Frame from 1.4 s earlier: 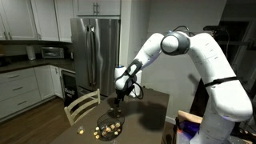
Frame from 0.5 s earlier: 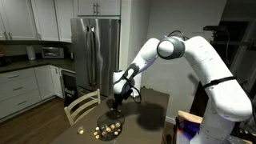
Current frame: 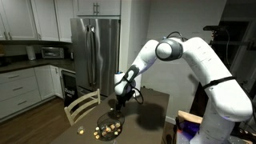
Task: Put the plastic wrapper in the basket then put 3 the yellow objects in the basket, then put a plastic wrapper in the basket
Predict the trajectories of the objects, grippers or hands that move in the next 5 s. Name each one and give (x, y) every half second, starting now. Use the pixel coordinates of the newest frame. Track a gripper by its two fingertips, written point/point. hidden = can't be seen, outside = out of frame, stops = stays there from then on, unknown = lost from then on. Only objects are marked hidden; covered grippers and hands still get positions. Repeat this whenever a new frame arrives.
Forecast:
gripper: (124, 107)/(120, 113) (124, 107)/(120, 113) (123, 107)/(119, 113) (124, 108)/(119, 114) (122, 111)/(120, 114) (121, 112)/(121, 113) (121, 111)/(120, 113) (121, 109)/(118, 113) (121, 107)/(117, 113) (120, 107)/(116, 113) (120, 110)/(117, 114)

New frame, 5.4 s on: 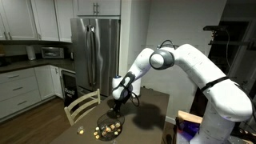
small yellow object: (118, 111) (117, 112) (117, 109) (118, 108) (117, 108) (113, 110) (112, 115) (113, 121) (114, 128) stops
gripper: (119, 110)/(117, 112) (118, 111)/(118, 111) (118, 110)/(118, 110) (119, 107)/(119, 108) (118, 107)/(118, 108) (114, 109)/(114, 110) (113, 113)/(113, 115) (114, 114)/(113, 122) (116, 120)/(117, 130) (115, 122)/(117, 133) (114, 126)/(119, 136)

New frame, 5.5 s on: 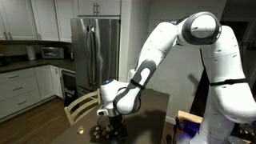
black wire basket: (110, 126) (110, 126) (110, 125) (110, 123) (109, 123) stops
gripper: (116, 131)/(124, 140) (117, 132)/(126, 139) (117, 132)/(126, 140) (116, 134)/(124, 142) (116, 138)/outside (115, 138)/outside (115, 136)/outside (115, 133)/(124, 142) (113, 134)/(121, 142) (112, 137)/outside (113, 142)/outside

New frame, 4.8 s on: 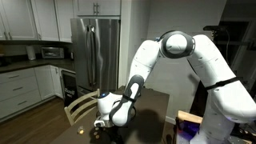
black wire basket: (107, 122) (107, 122) (107, 122) (107, 122) (107, 122) (107, 122) (107, 122) (107, 122) (107, 122) (109, 126) (111, 130)
small yellow object: hidden hidden hidden hidden hidden hidden hidden (112, 128) (112, 128) (115, 133) (117, 137)
clear plastic wrapper: (114, 142) hidden hidden (112, 138) (112, 135) (111, 129) (110, 125) (108, 121) (107, 123) (107, 130) (108, 134)
gripper: (113, 140)/outside outside outside (116, 142)/(117, 142) (115, 134)/(116, 135) (115, 130)/(115, 130) (112, 124)/(113, 124) (110, 120)/(110, 120) (109, 122)/(110, 123) (110, 125)/(112, 132) (111, 126)/(114, 137)

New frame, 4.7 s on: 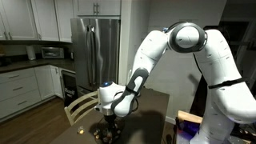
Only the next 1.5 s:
gripper: (111, 126)/(114, 136) (111, 126)/(114, 137) (113, 128)/(116, 138) (111, 122)/(114, 130)

